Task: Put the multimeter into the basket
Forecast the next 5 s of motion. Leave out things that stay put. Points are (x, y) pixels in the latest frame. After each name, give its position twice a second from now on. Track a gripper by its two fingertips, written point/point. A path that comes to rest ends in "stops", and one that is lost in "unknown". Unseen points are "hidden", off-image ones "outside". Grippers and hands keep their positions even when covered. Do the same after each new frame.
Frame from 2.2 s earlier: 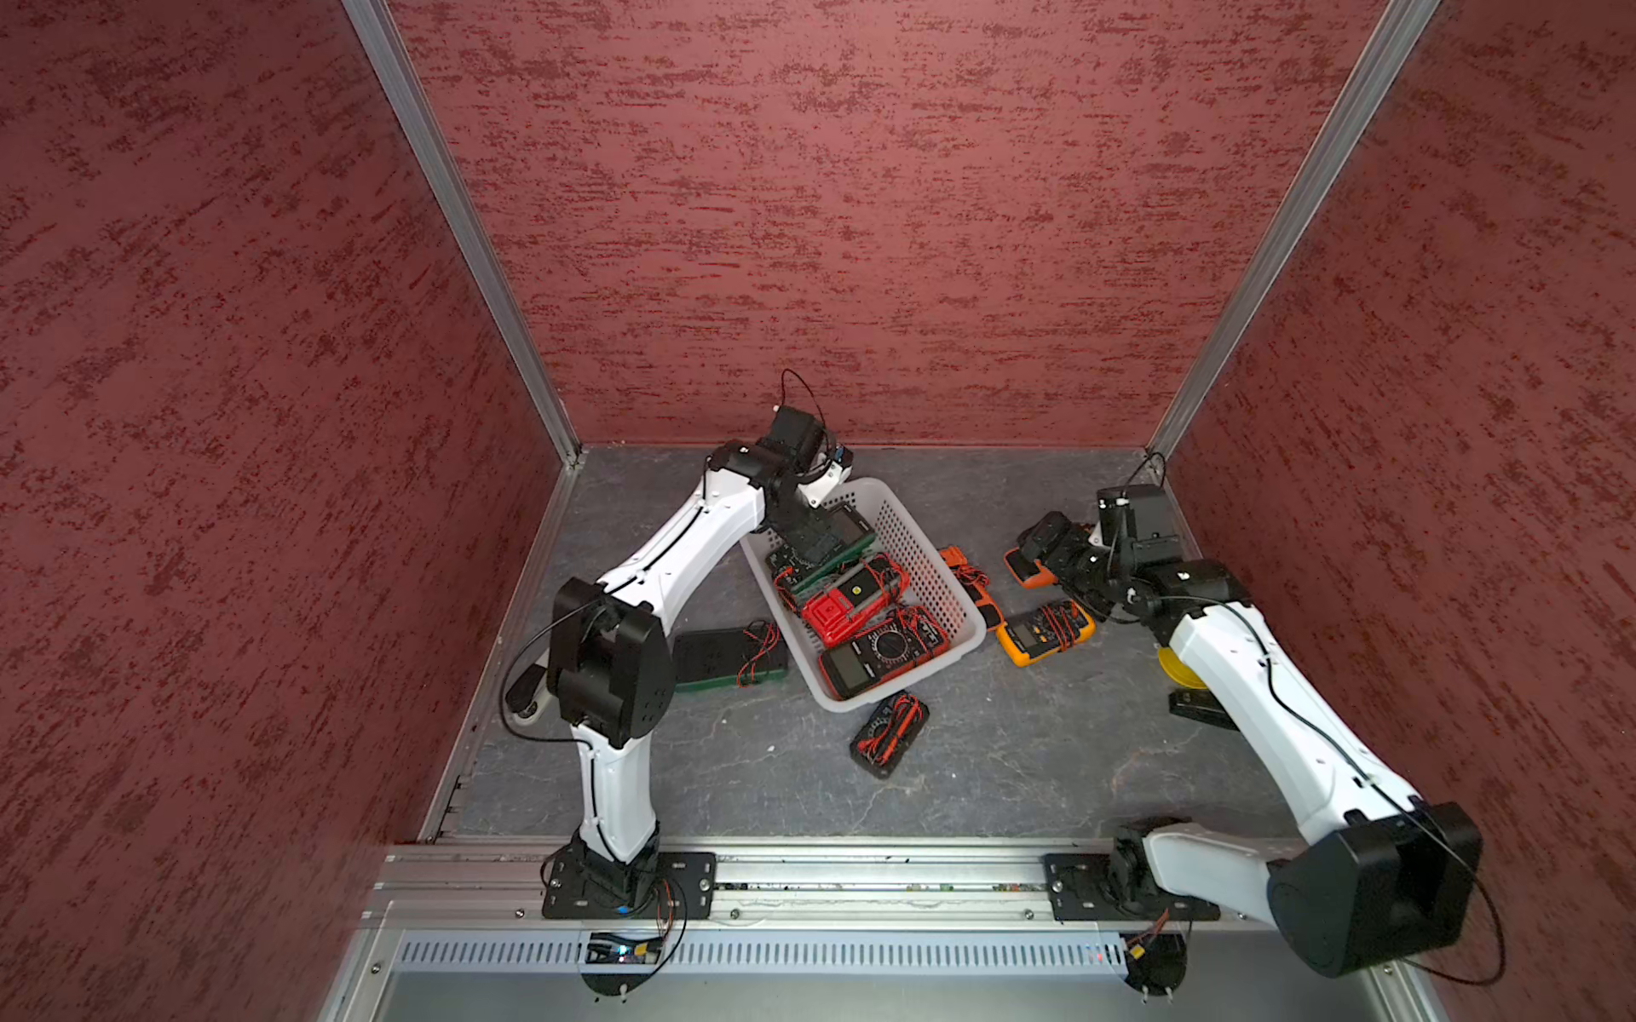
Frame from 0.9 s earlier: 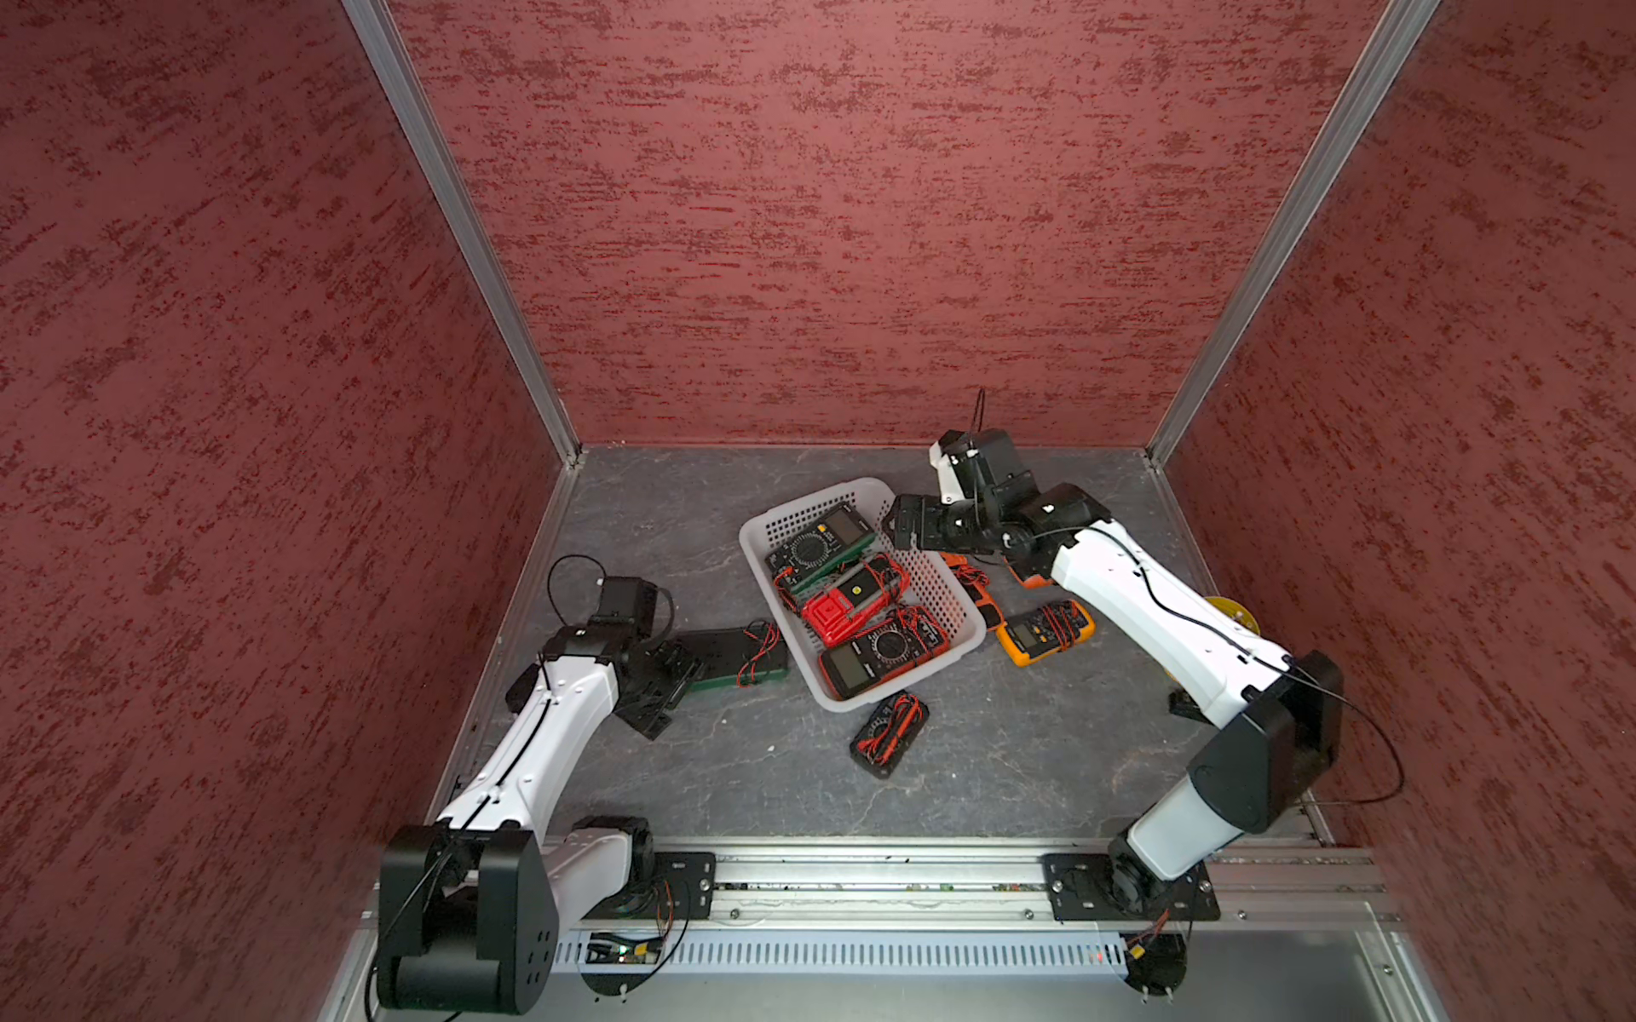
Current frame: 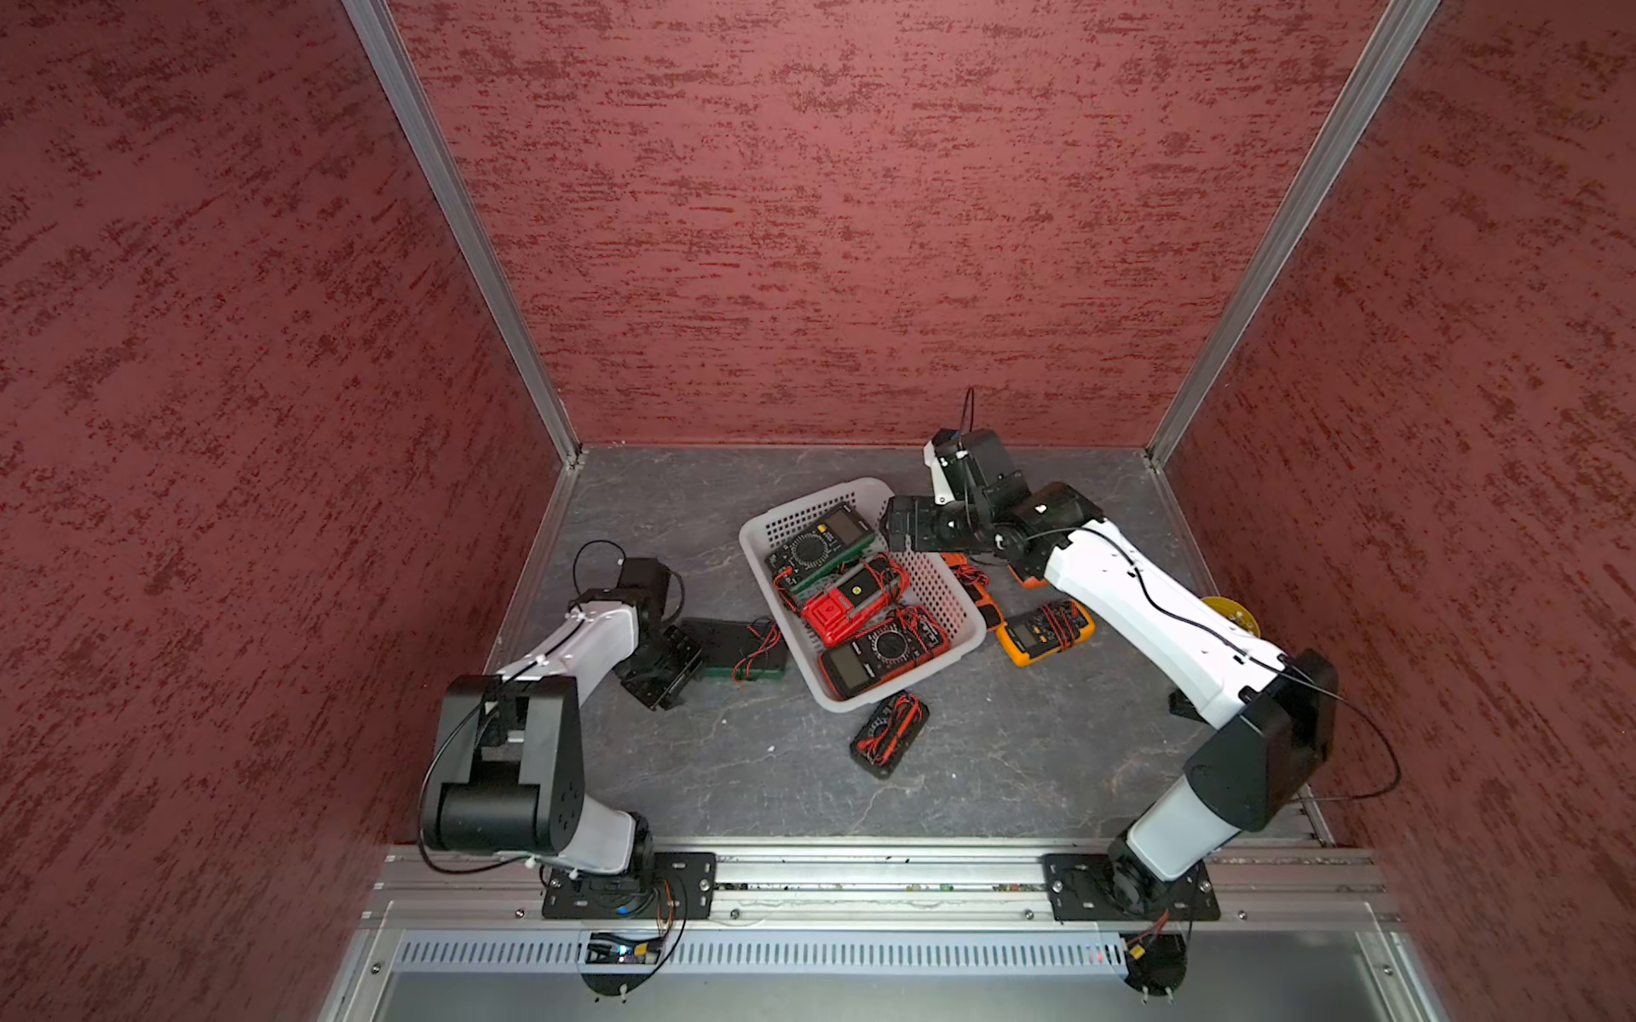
green multimeter with black back: (729, 649) (734, 636) (740, 623) (743, 621) (746, 621) (737, 621) (725, 621) (753, 597) (806, 556) (859, 516) (882, 565)
robot's left gripper: (681, 700)/(698, 680) (672, 623)/(698, 595) (699, 635)/(747, 595) (709, 654)/(762, 619) (724, 640)/(778, 610) (713, 642)/(769, 620) (698, 635)/(744, 620) (685, 625)/(735, 612) (726, 498)/(779, 504) (850, 493)/(887, 521) (866, 547)/(896, 581)
robot's right gripper: (882, 525)/(943, 526) (893, 524)/(956, 527) (899, 534)/(962, 538) (900, 540)/(962, 544) (899, 543)/(961, 547) (896, 543)/(957, 548) (894, 533)/(956, 538) (905, 533)/(969, 538) (948, 523)/(1011, 543) (986, 530)/(1045, 561) (995, 530)/(1052, 564)

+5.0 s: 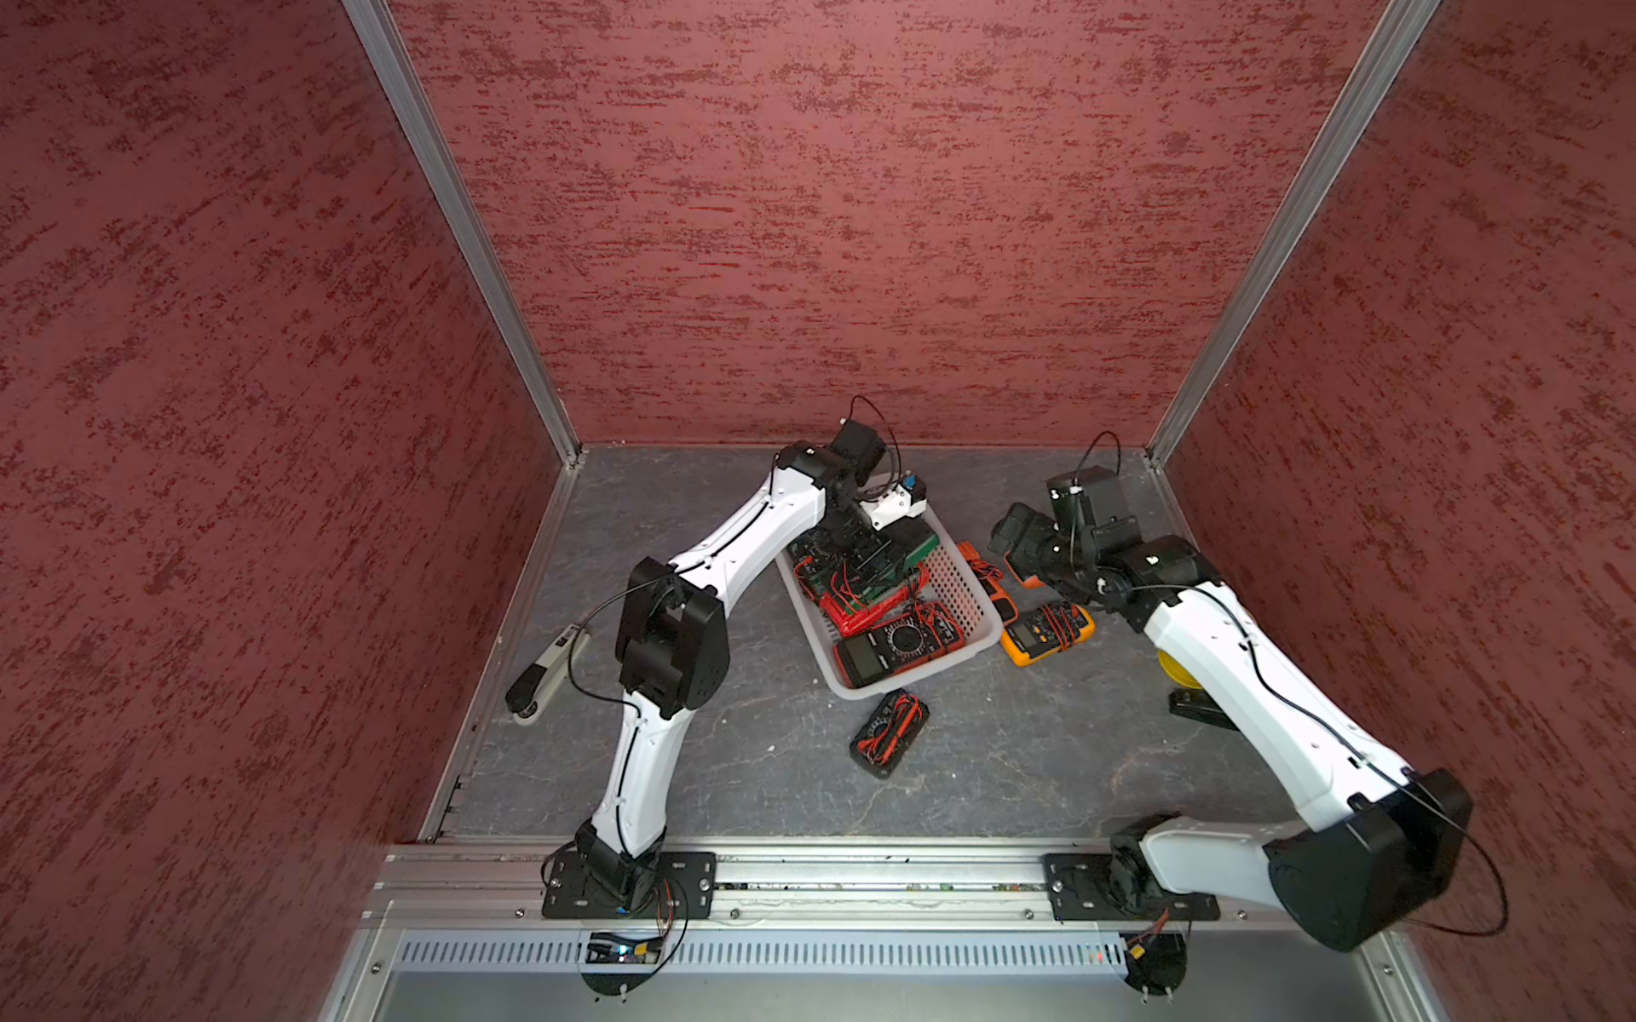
robot's left gripper: (866, 547)/(896, 581) (848, 562)/(879, 596) (846, 555)/(878, 594) (849, 558)/(883, 601) (848, 525)/(886, 560) (843, 527)/(853, 530) (823, 527)/(832, 528) (829, 524)/(840, 526) (849, 530)/(859, 533) (872, 539)/(882, 542) (834, 526)/(867, 533)

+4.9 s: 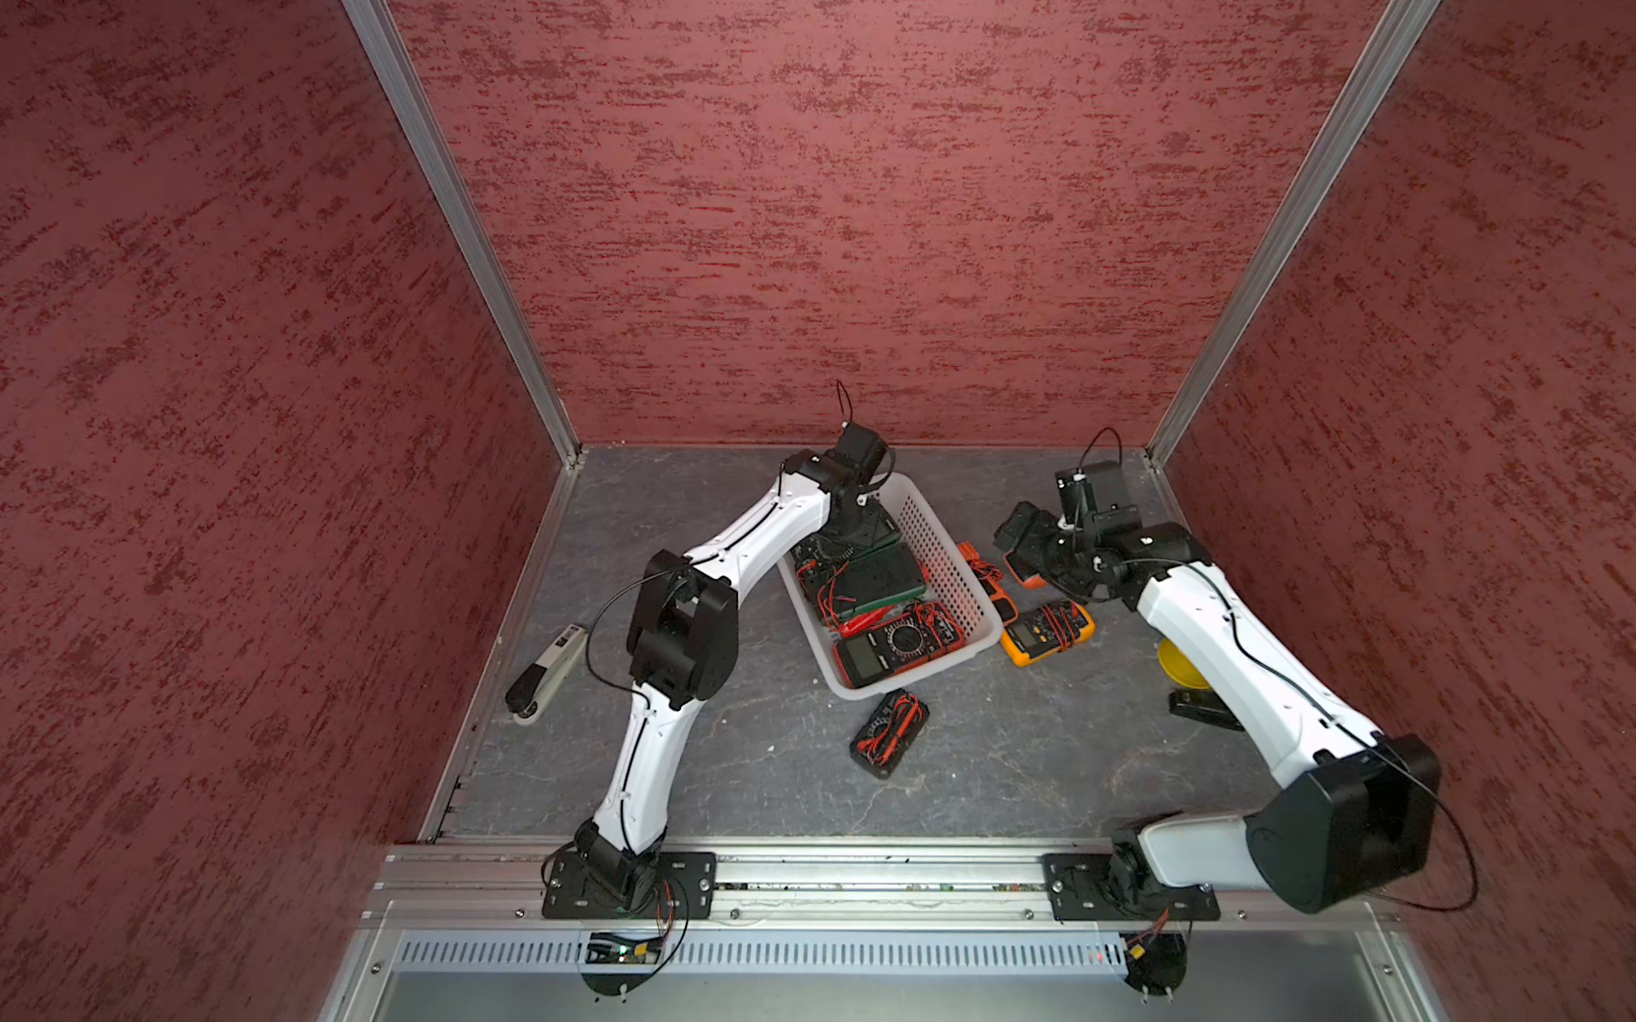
yellow multimeter: (1046, 631) (1046, 631) (1046, 631) (1046, 632) (1050, 640) (1065, 630) (1033, 607) (941, 610) (884, 635) stops
robot's left gripper: (842, 532)/(863, 537) (810, 514)/(871, 520) (783, 527)/(845, 529) (784, 530)/(845, 532) (769, 526)/(829, 525) (764, 527)/(825, 526) (762, 531)/(823, 531) (741, 549)/(803, 548) stops
robot's right gripper: (998, 533)/(1051, 570) (1051, 563)/(1102, 608) (1041, 595)/(1092, 635) (1037, 599)/(1084, 640) (1045, 622)/(1078, 654) (1069, 611)/(1098, 652) (1053, 570)/(1078, 616) (926, 569)/(959, 607) (883, 595)/(918, 628) stops

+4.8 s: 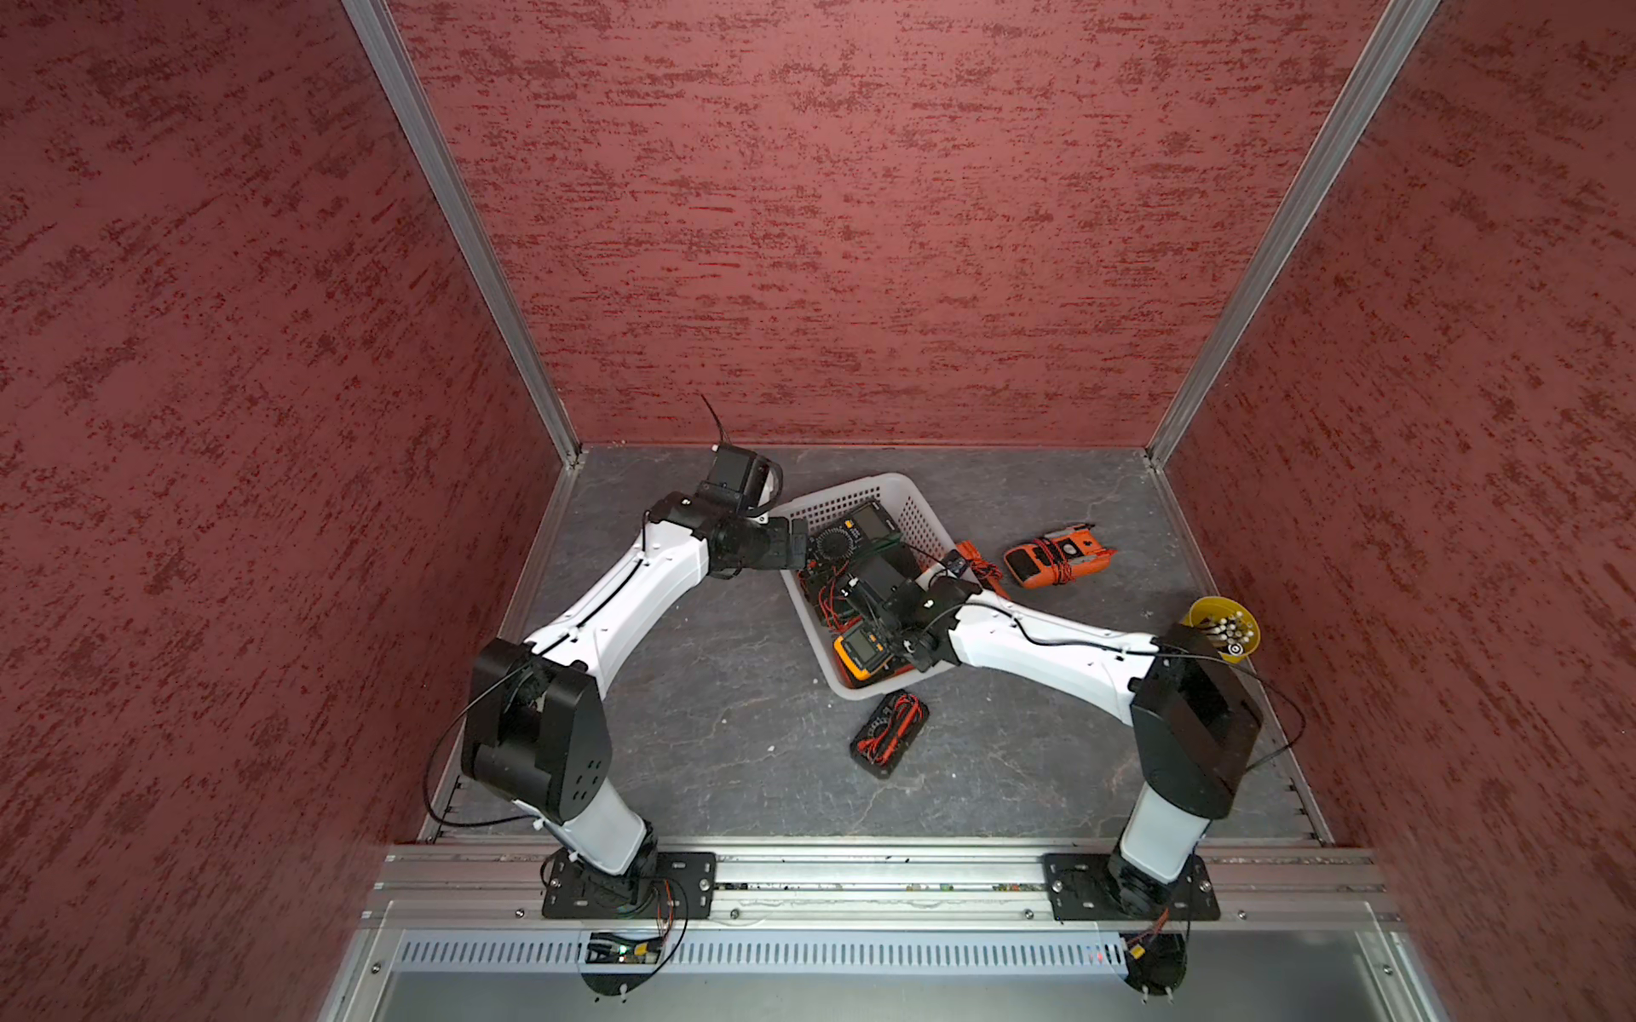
robot's right gripper: (870, 593)/(917, 636) (892, 605)/(946, 642) (951, 568)/(986, 590) (1011, 547)/(1066, 578) (972, 567)/(1028, 582) (951, 573)/(1006, 583) (942, 587)/(997, 598) (952, 591)/(1009, 600) (946, 590)/(1002, 602) (947, 589)/(997, 602) (969, 528)/(1023, 542)

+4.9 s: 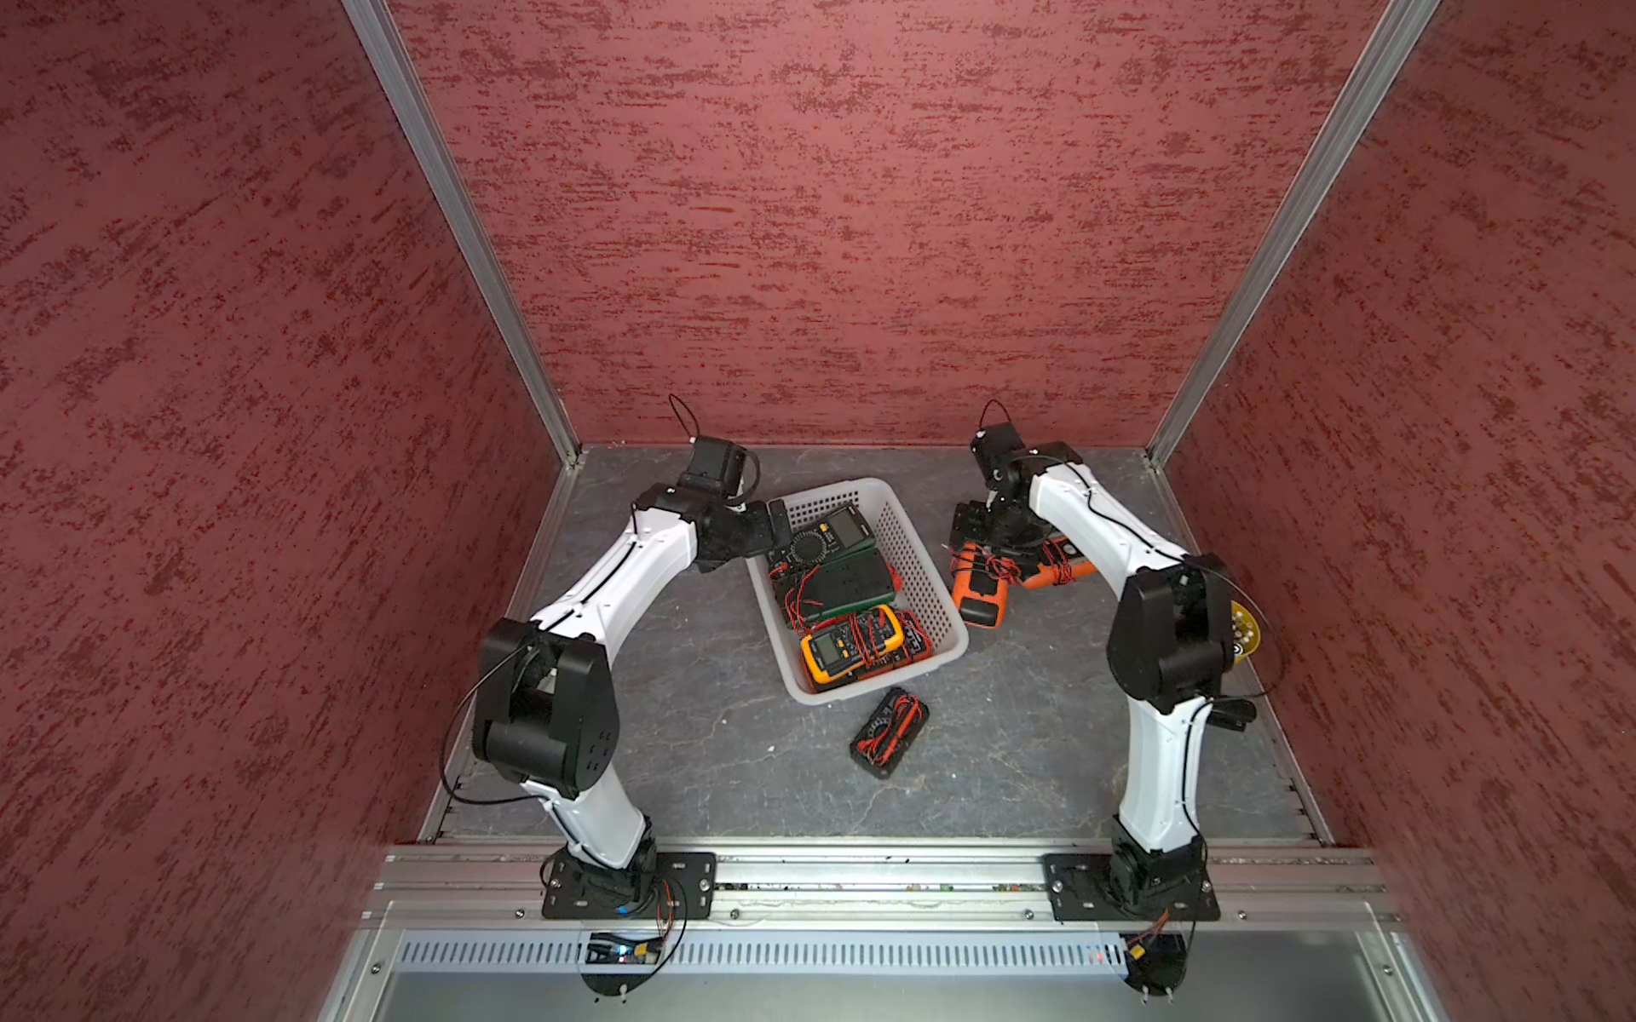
orange multimeter with red leads: (982, 580) (989, 524) (911, 455) (871, 455) (858, 454) (841, 459) (817, 474) (815, 497) (814, 523) stops
robot's left gripper: (732, 551)/(789, 533) (759, 511)/(808, 488) (815, 479)/(843, 473) (851, 481)/(867, 482) (863, 488)/(874, 487) (854, 484)/(866, 483) (777, 491)/(816, 512) (783, 502)/(807, 538) (785, 510)/(806, 559) (784, 485)/(808, 538) (774, 468)/(809, 522)
robot's right gripper: (961, 547)/(1013, 559) (966, 479)/(1018, 496) (897, 418)/(920, 431) (859, 424)/(866, 433) (848, 422)/(851, 431) (847, 421)/(859, 430) (962, 379)/(1007, 399) (996, 432)/(1052, 460) (1018, 446)/(1081, 478) (1020, 502)/(1086, 527) (1035, 504)/(1095, 519)

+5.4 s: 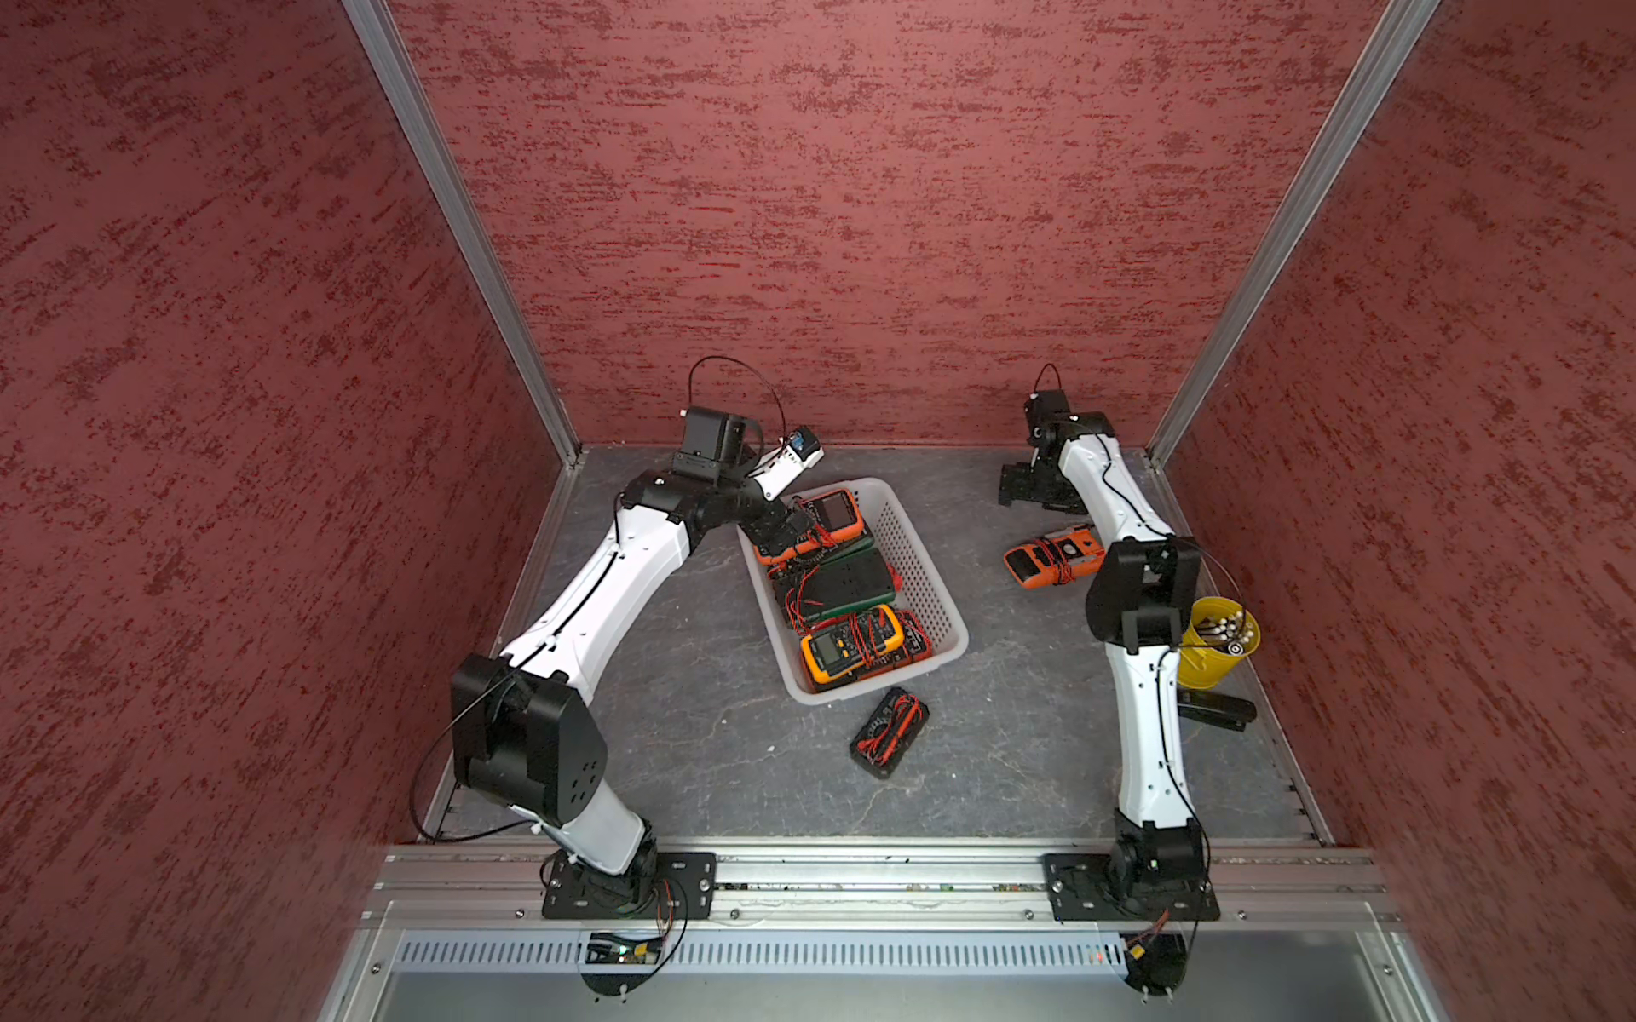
orange clamp multimeter: (1058, 557) (1058, 557) (1056, 562) (1056, 562) (1056, 562) (1056, 562) (1058, 564) (1035, 539) (945, 485) (836, 550) (833, 583)
robot's left gripper: (771, 475)/(811, 524) (771, 471)/(813, 519) (773, 475)/(814, 522) (773, 482)/(813, 529) (774, 481)/(814, 528) (773, 481)/(813, 528) (772, 484)/(814, 529) (727, 469)/(786, 491) (677, 473)/(733, 453) (680, 496)/(728, 467) (677, 503)/(723, 470)
robot's right gripper: (1016, 502)/(1071, 509) (1028, 526)/(1083, 534) (1034, 551)/(1092, 566) (1027, 570)/(1082, 600) (1033, 526)/(1083, 558) (1040, 536)/(1090, 563) (1040, 559)/(1087, 585) (1027, 536)/(1077, 552) (913, 479)/(957, 454) (828, 566)/(847, 515) (835, 599)/(839, 543)

